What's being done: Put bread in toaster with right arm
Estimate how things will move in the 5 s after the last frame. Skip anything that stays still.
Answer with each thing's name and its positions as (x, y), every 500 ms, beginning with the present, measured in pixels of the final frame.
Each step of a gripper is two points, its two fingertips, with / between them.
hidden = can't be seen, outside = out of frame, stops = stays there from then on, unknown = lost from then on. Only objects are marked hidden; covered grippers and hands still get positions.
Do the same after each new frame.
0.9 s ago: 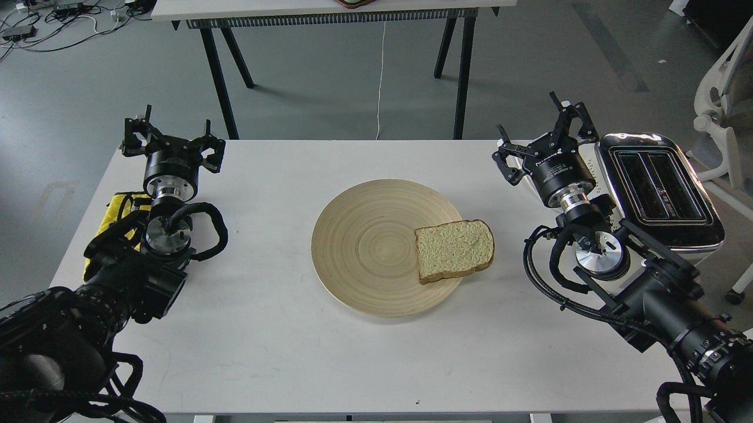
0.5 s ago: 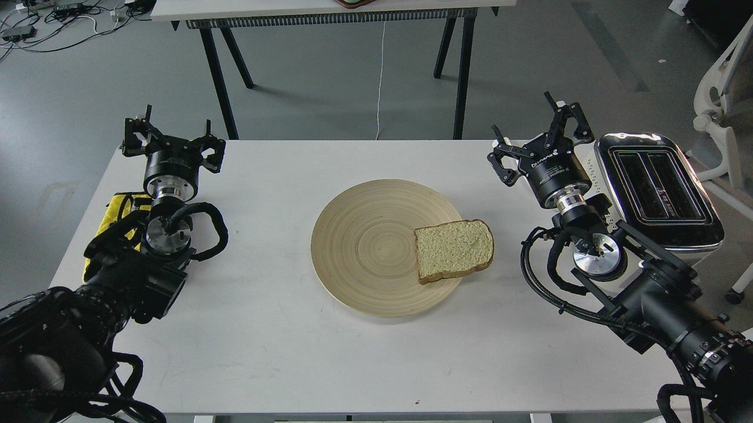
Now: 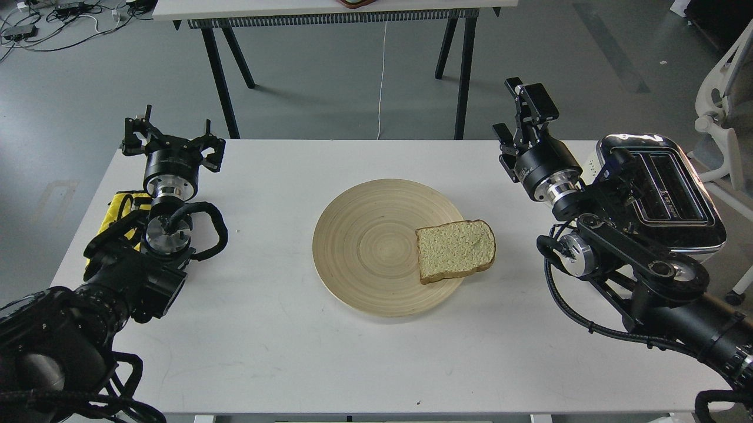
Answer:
slice of bread: (453, 250) (453, 250) (453, 250) (452, 250) (461, 224) (548, 135) (687, 112) (722, 139) (697, 150) (681, 155) (675, 166)
robot's right gripper: (514, 83)/(501, 124) (505, 192)/(519, 221) (481, 229)/(493, 254) (479, 241)/(483, 248) (484, 238)/(485, 240) (575, 111)/(576, 114) outside outside (733, 136)/(736, 136) (716, 140)/(719, 141) (708, 156)/(711, 157)

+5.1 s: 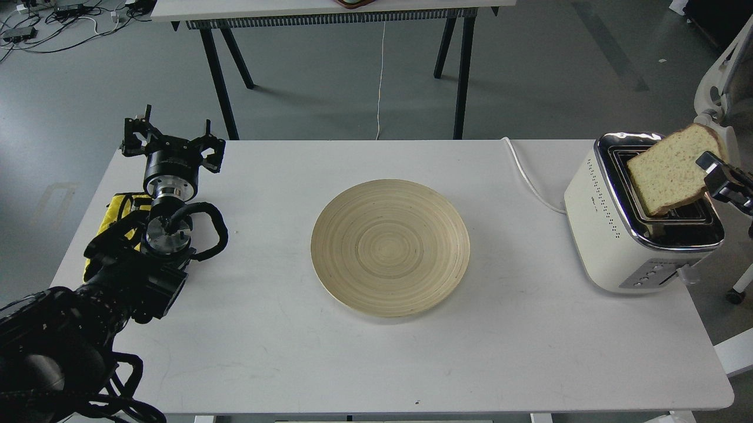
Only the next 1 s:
slice of bread: (674, 168) (653, 179) (641, 180)
robot's right gripper: (708, 157)/(711, 157) (669, 165)/(697, 172) (699, 93)/(737, 107)

